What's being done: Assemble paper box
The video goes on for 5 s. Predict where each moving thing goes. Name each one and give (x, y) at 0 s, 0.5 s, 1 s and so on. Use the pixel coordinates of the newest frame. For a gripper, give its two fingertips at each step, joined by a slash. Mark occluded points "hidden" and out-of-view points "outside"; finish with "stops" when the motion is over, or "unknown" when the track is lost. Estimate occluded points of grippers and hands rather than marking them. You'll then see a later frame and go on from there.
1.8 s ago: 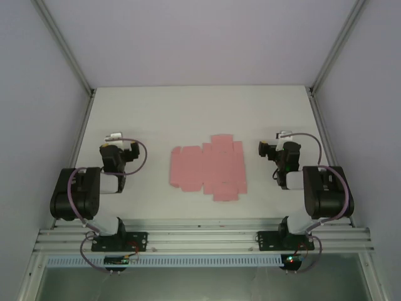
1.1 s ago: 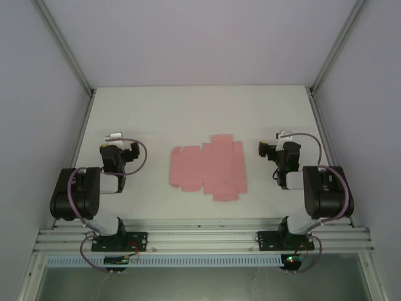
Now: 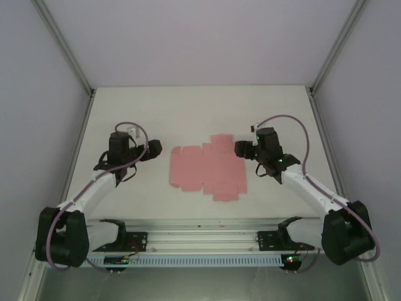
pink paper box: (210, 167) (209, 167) (207, 165) (206, 163) (206, 156) (207, 147) (208, 142) (208, 138) (209, 155) (207, 156) (203, 161)
robot's left gripper: (140, 147)/(158, 142) (161, 164)/(177, 159) (167, 165)/(182, 160) (176, 162)/(185, 158) (184, 156)/(185, 156) (186, 144)/(186, 144) (176, 147)/(176, 147) (173, 143)/(174, 145) (146, 156)/(165, 152) (142, 161)/(162, 156) (138, 162)/(158, 156)
robot's right gripper: (239, 143)/(255, 143) (228, 165)/(238, 166) (227, 162)/(235, 164) (227, 161)/(234, 163) (229, 161)/(237, 163) (246, 144)/(262, 145) (244, 150)/(249, 145) (245, 150)/(245, 149) (239, 166)/(239, 166) (232, 143)/(232, 142) (216, 141)/(216, 140)

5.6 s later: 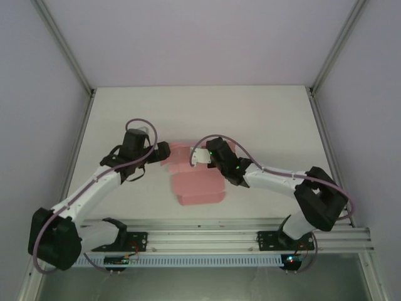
pink paper box: (199, 171) (197, 171) (199, 172) (196, 169) (195, 168) (196, 168) (199, 168) (199, 165) (198, 159) stops
robot's left gripper: (145, 151)/(165, 146) (155, 146)/(175, 144) (161, 145)/(182, 144) (134, 158)/(154, 152) (148, 164)/(164, 158) (160, 162)/(176, 160) (162, 161)/(181, 161) (147, 155)/(167, 153) (128, 161)/(148, 152) (130, 152)/(148, 143) (155, 142)/(172, 139)
robot's right gripper: (208, 143)/(208, 143) (208, 145)/(208, 145) (211, 148)/(211, 148) (216, 145)/(216, 144) (214, 146)/(215, 145) (214, 146)/(214, 146) (214, 147)/(214, 147) (215, 140)/(216, 139) (206, 141)/(206, 141) stops

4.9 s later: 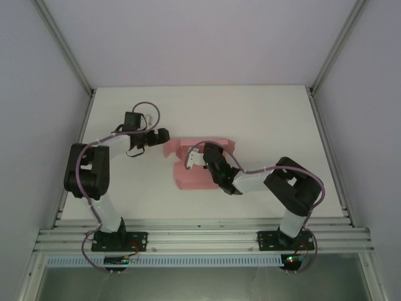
robot's left gripper: (150, 139)/(167, 135) (164, 152)/(181, 150) (157, 155)/(174, 154) (172, 154)/(183, 157) (178, 148)/(187, 151) (181, 144)/(185, 145) (180, 145)/(180, 145) (178, 148)/(181, 148) (181, 148)/(182, 148) stops
robot's right gripper: (208, 142)/(208, 142) (209, 141)/(209, 141) (210, 142)/(210, 142) (210, 142)/(210, 142) (210, 143)/(210, 143) (209, 143)/(209, 143) (206, 145)/(207, 145) (206, 146)/(207, 145) (204, 157)/(212, 141) (212, 139)/(231, 125) (215, 146)/(234, 135)

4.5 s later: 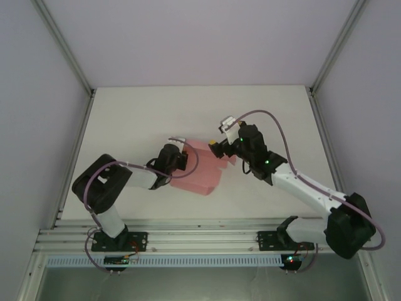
robot's left gripper: (183, 150)/(184, 150) (184, 150)/(184, 150) (180, 152)/(181, 152) (182, 153)/(182, 153) (182, 149)/(183, 149) (177, 147)/(177, 147) stops
robot's right gripper: (212, 139)/(232, 125) (215, 145)/(234, 135) (225, 140)/(245, 131) (217, 152)/(234, 142) (209, 142)/(225, 135) (227, 151)/(247, 146) (231, 162)/(251, 160) (223, 150)/(242, 145) (212, 153)/(231, 147) (215, 155)/(233, 148) (243, 144)/(262, 143)

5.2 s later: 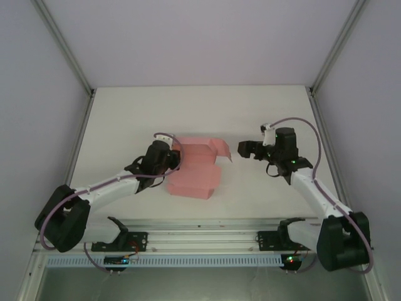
pink paper box: (195, 166) (194, 167) (190, 166) (192, 167) (194, 166) (202, 161) (203, 160) (204, 160) (196, 164) (182, 170) (170, 176)
robot's left gripper: (178, 150)/(178, 150) (178, 150)/(178, 150) (175, 150)/(175, 150) (176, 151)/(176, 151) (176, 151)/(177, 151) (180, 150)/(180, 150) (185, 148)/(185, 148) (185, 152)/(186, 152) (173, 147)/(173, 147) (173, 142)/(173, 142) (178, 151)/(178, 151)
robot's right gripper: (239, 144)/(256, 144) (216, 157)/(231, 151) (211, 156)/(226, 150) (214, 158)/(226, 150) (205, 152)/(214, 146) (217, 137)/(218, 137) (226, 136)/(227, 136) (223, 142)/(226, 142) (206, 151)/(224, 144) (227, 145)/(248, 142) (243, 157)/(264, 159)

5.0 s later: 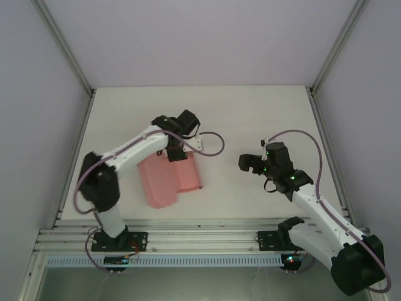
pink paper box: (170, 176) (182, 162) (187, 161) (187, 161) (187, 161) (187, 161) (191, 151) (198, 149) stops
robot's left gripper: (178, 150)/(178, 151) (187, 150)/(187, 150) (192, 147)/(192, 150) (196, 130)/(197, 146) (165, 108)/(188, 119) (127, 148)/(149, 139) (121, 152)/(142, 142) (130, 149)/(151, 141) (153, 143)/(173, 146) (170, 131)/(183, 139) (177, 136)/(179, 138)
robot's right gripper: (243, 157)/(264, 158) (247, 161)/(267, 164) (249, 163)/(269, 167) (247, 163)/(266, 167) (232, 153)/(250, 150) (193, 146)/(203, 135) (198, 147)/(199, 146) (217, 160)/(219, 160) (209, 149)/(231, 146) (213, 135)/(225, 126) (218, 137)/(223, 133)

